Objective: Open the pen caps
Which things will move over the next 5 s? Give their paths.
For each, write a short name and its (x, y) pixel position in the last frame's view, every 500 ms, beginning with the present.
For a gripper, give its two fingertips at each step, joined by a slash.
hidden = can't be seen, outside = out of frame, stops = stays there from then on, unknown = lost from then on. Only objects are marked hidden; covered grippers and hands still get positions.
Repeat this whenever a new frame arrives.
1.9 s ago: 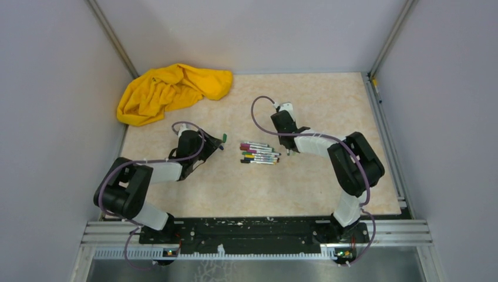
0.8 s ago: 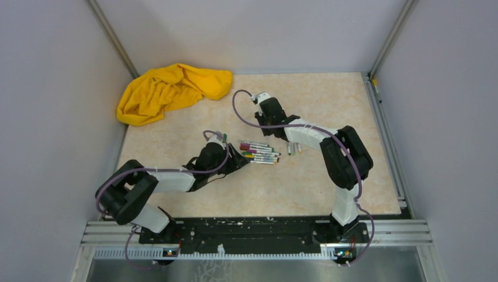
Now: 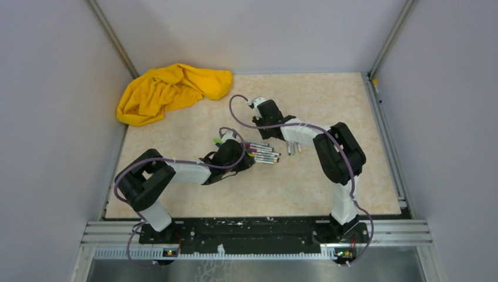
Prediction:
robot's left gripper: (251, 162)/(254, 161) (252, 159)/(255, 158) (252, 158)/(255, 157) (250, 157)/(253, 156) (249, 156)/(252, 155) (247, 156)/(250, 156) (242, 160)/(245, 159) (229, 160)/(245, 156) (223, 160)/(240, 155) stops
robot's right gripper: (262, 134)/(264, 132) (262, 137)/(263, 136) (263, 138)/(265, 137) (267, 141)/(269, 140) (269, 143)/(271, 143) (270, 147)/(272, 146) (274, 147)/(277, 146) (268, 139)/(274, 135) (260, 140)/(266, 137) stops

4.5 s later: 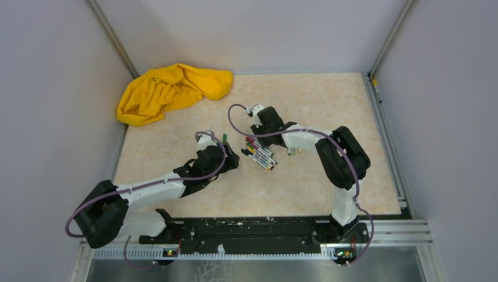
white pen with grey cap: (262, 145) (262, 145) hidden hidden hidden hidden (243, 170) (243, 170) (243, 171) (242, 172) (239, 174)
grey pen cap: (254, 137) hidden hidden hidden hidden hidden (236, 160) (236, 162) (236, 162) (235, 163) (233, 164)
robot's left gripper: (221, 161)/(238, 156) (220, 161)/(236, 156) (220, 159)/(236, 153) (225, 150)/(238, 141) (234, 148)/(243, 136) (236, 155)/(244, 144) (232, 162)/(239, 153) (235, 163)/(239, 159) (239, 161)/(239, 161) stops
robot's right gripper: (260, 142)/(265, 138) (262, 142)/(265, 140) (264, 141)/(265, 140) (264, 135)/(266, 134) (256, 156)/(257, 155) (247, 167)/(248, 166) (245, 177)/(246, 176) (247, 179)/(248, 178) (249, 181)/(250, 180) (246, 183)/(250, 180) (243, 184)/(248, 180)

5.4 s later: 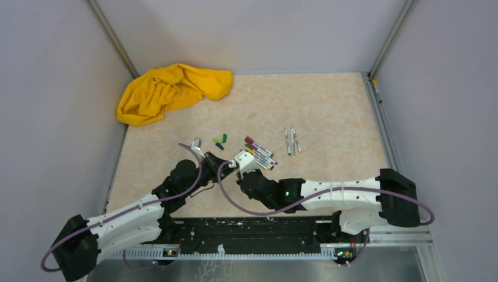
white pen with grey cap: (237, 173) (241, 173) (244, 172) (246, 172) (247, 174) (249, 177) (256, 204) hidden hidden hidden hidden
grey pen cap: (232, 164) (235, 164) (239, 162) (241, 162) (242, 164) (243, 166) (223, 128) (215, 138) (215, 152) stops
robot's left gripper: (240, 165)/(240, 164) (239, 162)/(239, 161) (241, 159)/(241, 158) (244, 157)/(244, 157) (243, 157)/(244, 157) (244, 159)/(244, 159) (222, 122)/(222, 122) (214, 133)/(215, 133) (214, 154)/(214, 153) (214, 152)/(215, 151) (213, 151)/(219, 146)
robot's right gripper: (244, 179)/(245, 179) (245, 179)/(246, 179) (246, 178)/(247, 177) (247, 178)/(248, 177) (246, 178)/(247, 178) (247, 180)/(248, 180) (255, 207)/(256, 206) (278, 171)/(279, 171) (295, 156)/(296, 156) (294, 147)/(295, 147) (290, 144)/(294, 143)

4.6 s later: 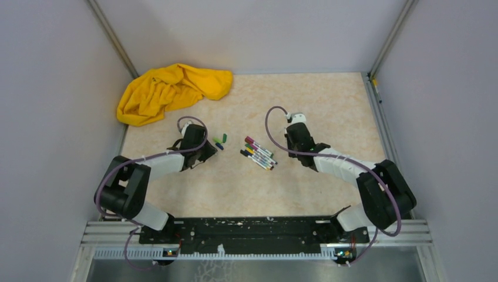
white pen with grey cap: hidden hidden (275, 138) (279, 140) (273, 141) (277, 141) (284, 142) (290, 146) (294, 146) hidden hidden
uncapped white pen: (287, 141) (287, 143) (287, 146) (287, 146) (287, 146) (287, 146) (288, 146) (293, 146) (298, 146) stops
uncapped white pen with yellow end: hidden hidden hidden (296, 140) (296, 140) hidden hidden hidden (307, 136) hidden hidden
robot's right gripper: (293, 147)/(294, 147) (290, 143)/(294, 142) (287, 139)/(293, 138) (271, 128)/(277, 127) (273, 140)/(278, 139) (276, 141)/(280, 140) (284, 144)/(285, 144) (290, 147)/(291, 147) (295, 147)/(296, 147) (293, 145)/(298, 144) (282, 142)/(287, 140)

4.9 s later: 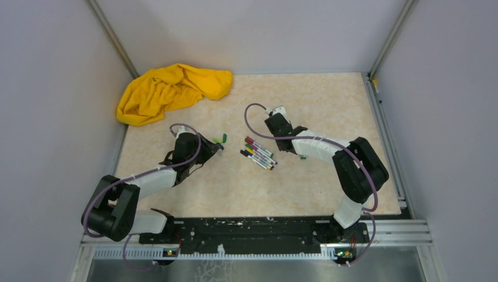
white marker with magenta cap: (259, 146) (259, 146) (259, 146) (259, 147) (259, 148) (257, 150) (252, 152) (246, 158) (243, 162) stops
magenta pen cap: (249, 140) (249, 140) (249, 140) (249, 141) (249, 143) (247, 144) (243, 144) (237, 149) (234, 154) stops
robot's left gripper: (214, 151)/(219, 146) (211, 153)/(221, 143) (210, 153)/(221, 144) (210, 154)/(221, 144) (210, 153)/(221, 144) (210, 152)/(221, 142) (215, 149)/(225, 141) (223, 152)/(233, 144) (231, 153)/(238, 147) (234, 151)/(235, 150) (236, 151)/(236, 151)
robot's right gripper: (285, 143)/(290, 141) (265, 142)/(270, 139) (262, 148)/(267, 145) (262, 147)/(266, 144) (262, 148)/(265, 146) (265, 146)/(265, 146) (259, 141)/(259, 141) (247, 163)/(247, 163) (242, 167)/(243, 167) stops

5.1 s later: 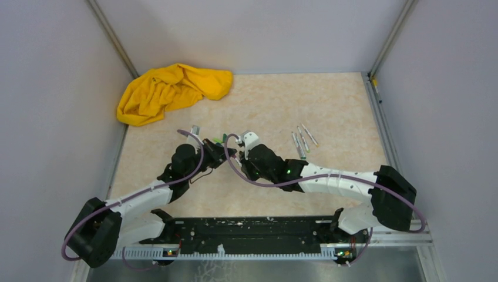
white marker with magenta cap: (244, 164) (244, 164) (247, 166) (259, 173) (266, 168) hidden hidden hidden hidden (295, 145) (295, 145)
magenta pen cap: (234, 154) (235, 155) (233, 151) (224, 138) (219, 145) (217, 150) (217, 153) (220, 154) stops
robot's left gripper: (236, 151)/(236, 151) (238, 153)/(238, 153) (237, 152)/(237, 152) (224, 133)/(224, 133) (215, 148)/(215, 148) (213, 154)/(214, 154) (216, 151)/(218, 149) (216, 153)/(221, 148) (212, 158)/(222, 149) stops
robot's right gripper: (242, 168)/(244, 167) (241, 168)/(243, 166) (241, 168)/(242, 167) (259, 178)/(259, 177) (274, 151)/(275, 151) (286, 150)/(287, 150) (291, 147)/(293, 147) (287, 145)/(293, 143) (270, 147)/(275, 144) (266, 155)/(271, 151) (263, 153)/(268, 149)

